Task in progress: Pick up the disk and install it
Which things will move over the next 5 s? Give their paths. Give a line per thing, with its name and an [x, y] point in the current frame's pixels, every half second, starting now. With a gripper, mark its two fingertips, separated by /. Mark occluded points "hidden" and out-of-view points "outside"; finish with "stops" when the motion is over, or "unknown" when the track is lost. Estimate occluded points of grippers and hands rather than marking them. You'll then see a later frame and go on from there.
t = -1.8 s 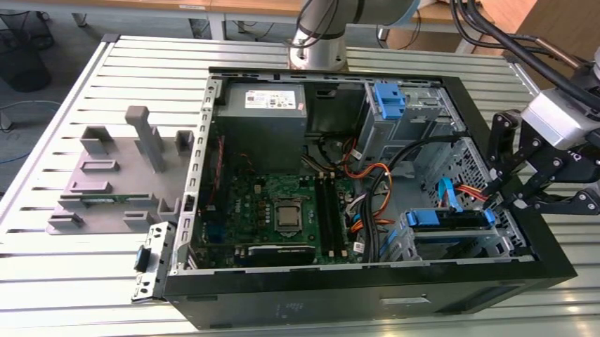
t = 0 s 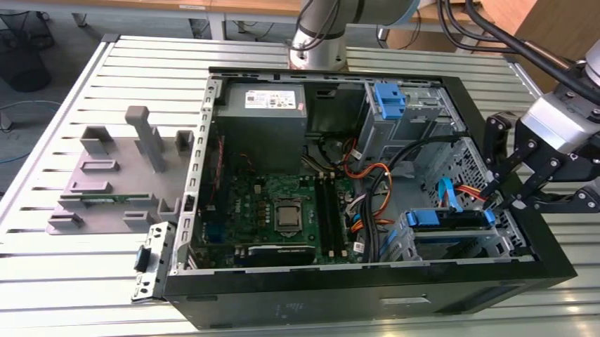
gripper: [490, 196]/[504, 209] [489, 196]/[502, 209] [489, 196]/[503, 209] [490, 198]/[501, 208] [493, 200]/[498, 205] [492, 200]/[497, 204] [491, 199]/[495, 203] [489, 198]/[493, 202] stops

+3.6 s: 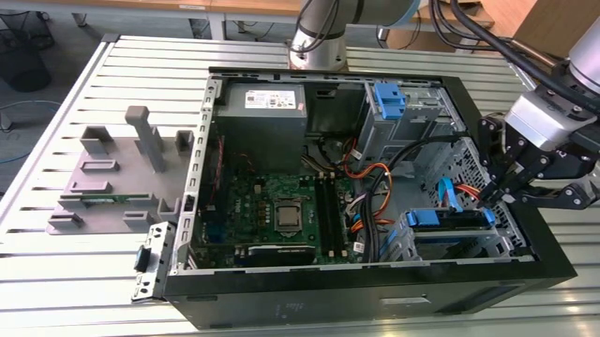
gripper: [489, 198]/[493, 202] [489, 198]/[493, 202] [488, 198]/[492, 203] [486, 197]/[489, 202] [479, 197]/[482, 201] [477, 197]/[480, 201] [476, 197]/[479, 202] [477, 199]/[479, 203] stops

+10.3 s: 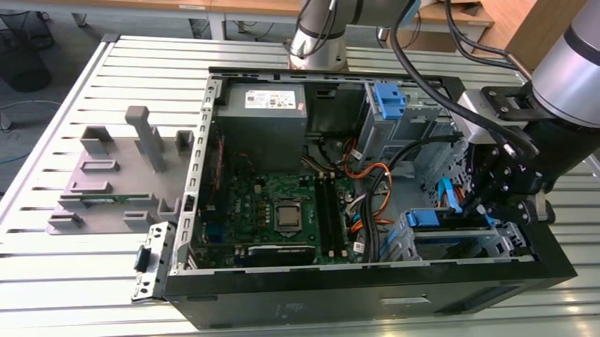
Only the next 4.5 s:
gripper: [471, 210]/[473, 214] [470, 210]/[473, 215] [470, 210]/[472, 215] [471, 206]/[476, 215] [477, 199]/[482, 209] [483, 193]/[488, 203] stops

